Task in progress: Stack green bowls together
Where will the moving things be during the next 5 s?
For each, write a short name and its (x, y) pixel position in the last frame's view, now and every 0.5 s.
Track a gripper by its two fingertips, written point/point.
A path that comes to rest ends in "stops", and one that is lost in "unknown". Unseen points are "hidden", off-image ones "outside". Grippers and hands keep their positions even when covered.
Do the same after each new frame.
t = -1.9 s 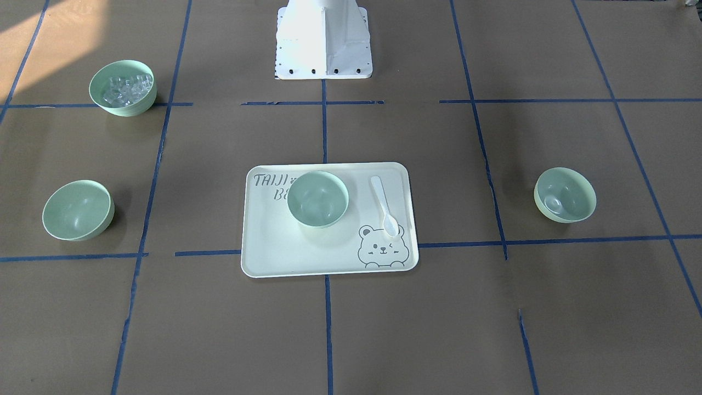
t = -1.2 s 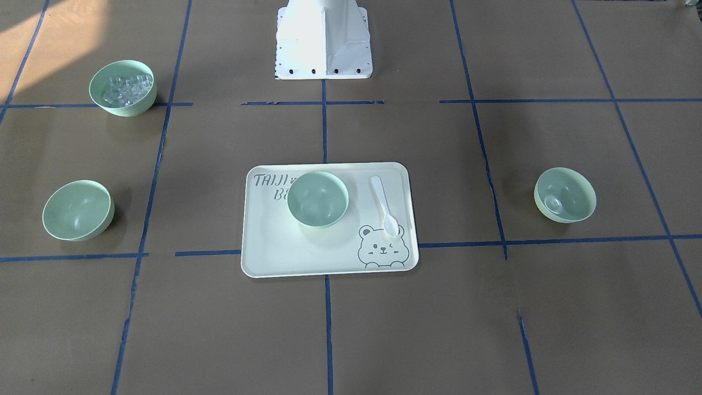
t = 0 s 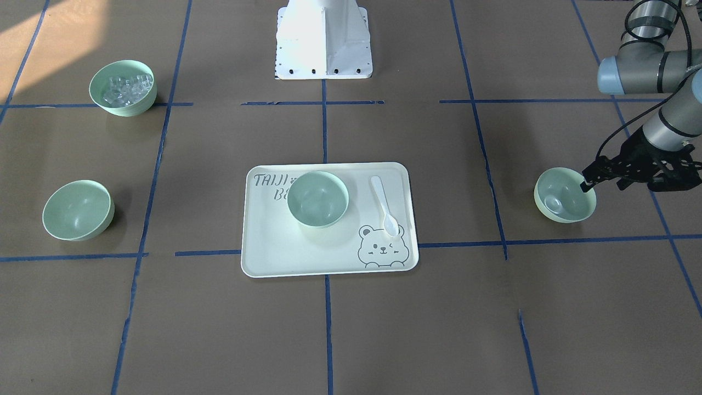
empty green bowl: (565, 195) (563, 197) (562, 198) (564, 196) (556, 194) (505, 191) (454, 189) (414, 186) (387, 183) (360, 179) (340, 181)
robot's left gripper: (618, 187)/(583, 188) (600, 196)/(570, 199) (583, 198)/(580, 199) (598, 190)/(596, 190) (583, 191)/(581, 192) (528, 186)/(526, 186) (473, 180)/(472, 181) (435, 174)/(434, 175) (419, 170)/(417, 171) (390, 167)/(388, 168) (357, 170)/(355, 171)
robot's right gripper: outside outside outside outside outside outside (36, 211)/outside (62, 212)/(24, 213) (63, 213)/(43, 214) (60, 214)/(58, 214) (49, 217)/(48, 218)

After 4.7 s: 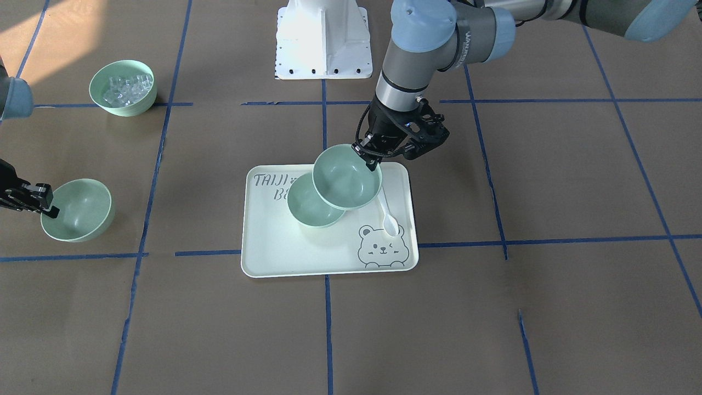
empty green bowl: (347, 178) (334, 184) (321, 191) stops
empty green bowl: (77, 211) (67, 212) (57, 214) (75, 214) (100, 215) (125, 215) (199, 205) (283, 193) (312, 190) stops
robot's left gripper: (374, 167)/(372, 168) (352, 174)/(350, 175) (345, 181)/(344, 182) (344, 178)/(336, 182) (365, 169)/(331, 181) (428, 174)/(388, 184) (521, 191)/(476, 198) (574, 198)/(525, 204) (585, 199)/(537, 204) stops
robot's right gripper: (58, 215)/(56, 215) (43, 219)/(41, 219) (37, 219)/(35, 220) (36, 218)/(34, 219) (40, 222)/(38, 222) (97, 223)/(95, 223) (189, 220)/(187, 221) (270, 203)/(268, 203) (288, 192)/(287, 192) (289, 192)/(286, 192) (298, 191)/(270, 196)

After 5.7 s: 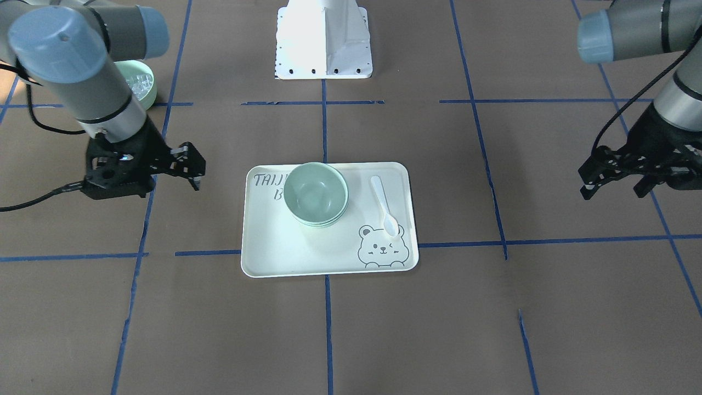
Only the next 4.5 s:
robot's left gripper: (634, 195)/(584, 197) outside/(673, 177) outside outside outside outside stops
robot's right gripper: (196, 188)/(148, 195) (51, 183)/outside outside outside outside outside stops

